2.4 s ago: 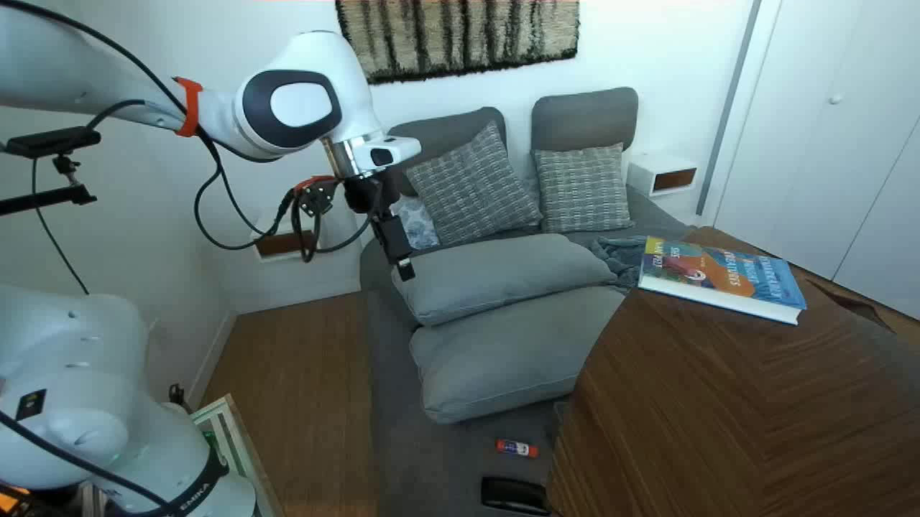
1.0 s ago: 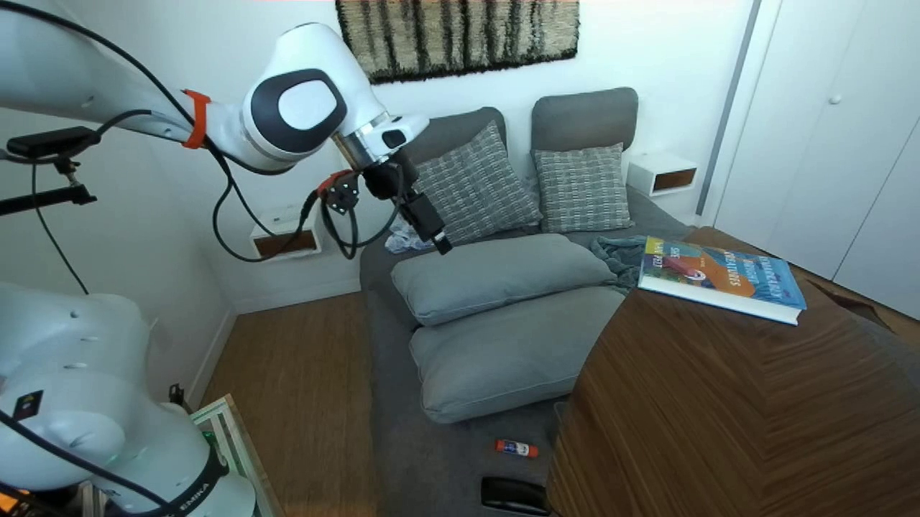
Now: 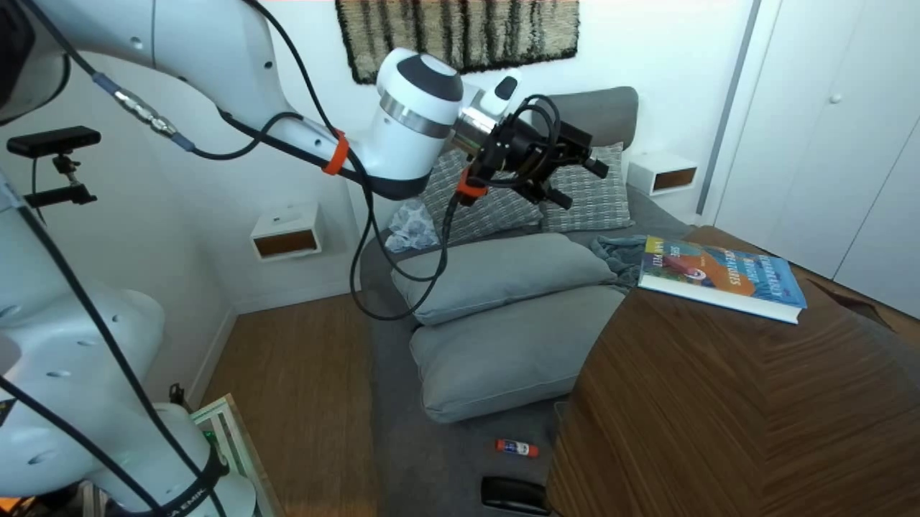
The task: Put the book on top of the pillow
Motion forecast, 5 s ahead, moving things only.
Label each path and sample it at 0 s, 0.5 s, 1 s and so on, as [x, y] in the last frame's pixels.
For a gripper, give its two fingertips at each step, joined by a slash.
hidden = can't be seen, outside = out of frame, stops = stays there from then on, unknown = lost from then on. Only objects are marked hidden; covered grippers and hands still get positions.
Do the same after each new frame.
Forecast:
blue and orange hardcover book: [720, 279] [720, 279] [720, 279] [720, 279] [720, 279] [720, 279] [720, 279] [720, 279] [718, 277] [708, 271] [698, 265]
gripper: [604, 174]/[571, 204] [605, 175]/[573, 204] [598, 175]/[574, 203] [636, 198]/[610, 230] [639, 205]/[614, 235] [642, 231]/[619, 258] [658, 235]/[637, 263] [664, 235]/[645, 264] [669, 238]/[656, 262] [652, 233]/[646, 246] [636, 225]/[631, 238]

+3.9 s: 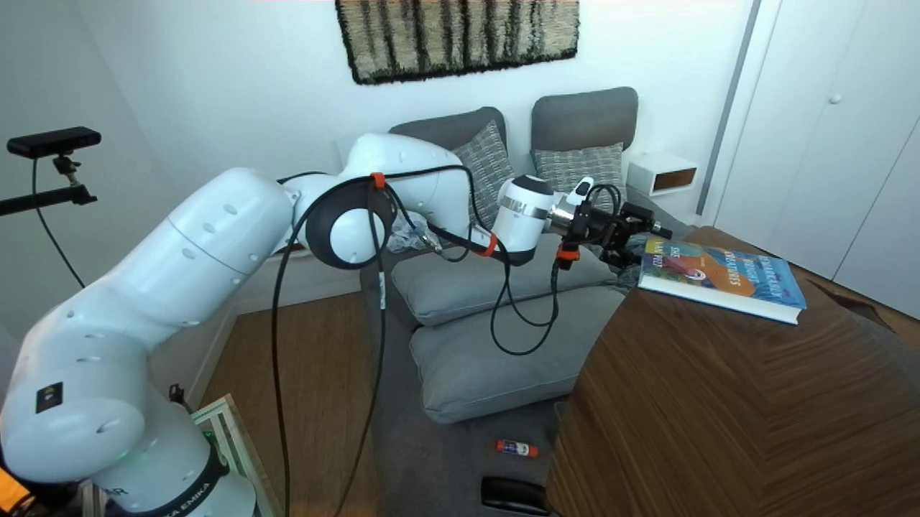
blue and orange hardcover book: [720, 279] [710, 273] [701, 267] [691, 261] [691, 261] [691, 261] [694, 262] [691, 257] [683, 247] [694, 255] [700, 260]
gripper: [669, 235]/[653, 263] [659, 238]/[653, 251] [635, 225]/[630, 237] [639, 224]/[632, 242] [641, 217]/[630, 251] [643, 230]/[633, 264] [652, 241]/[647, 259] [647, 228]/[644, 244] [632, 219]/[629, 234] [650, 240]/[647, 256] [655, 232]/[647, 264]

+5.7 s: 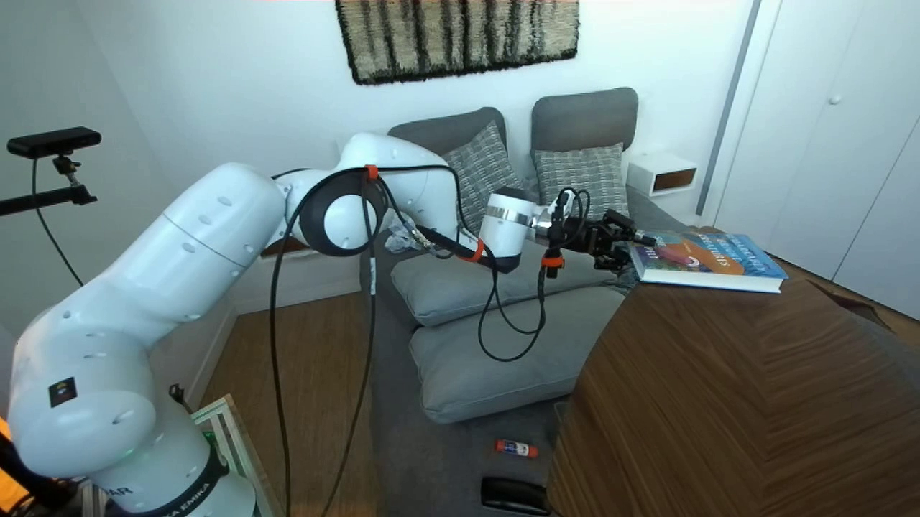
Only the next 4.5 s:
blue and orange hardcover book: [706, 261] [699, 247] [643, 193] [582, 176] [573, 194] [548, 211] [528, 228] [515, 236] [510, 241] [512, 246]
gripper: [653, 241]/[648, 260] [648, 238]/[645, 251] [596, 189]/[597, 202] [547, 180]/[549, 191] [546, 190]/[547, 202] [512, 211]/[513, 221] [500, 230]/[501, 239] [485, 235]/[485, 245] stops

